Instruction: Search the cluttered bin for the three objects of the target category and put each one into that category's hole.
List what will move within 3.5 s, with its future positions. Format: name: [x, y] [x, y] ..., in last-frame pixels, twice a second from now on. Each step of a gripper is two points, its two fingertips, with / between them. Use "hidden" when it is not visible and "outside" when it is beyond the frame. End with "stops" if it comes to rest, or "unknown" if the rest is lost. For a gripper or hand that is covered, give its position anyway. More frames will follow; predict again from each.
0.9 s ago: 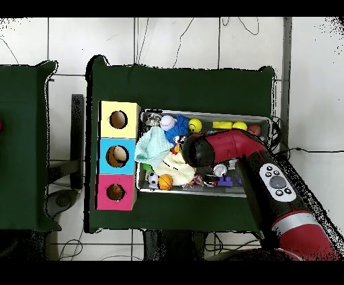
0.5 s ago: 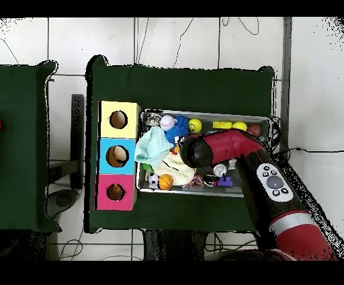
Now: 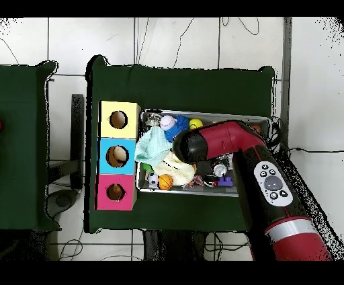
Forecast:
gripper: [194, 139]/[194, 139] [201, 139]/[201, 139] [201, 133]/[201, 133] [197, 132]/[208, 131] [194, 128]/[205, 127] [186, 130]/[196, 128] [187, 137]/[197, 135] [195, 138]/[205, 137]

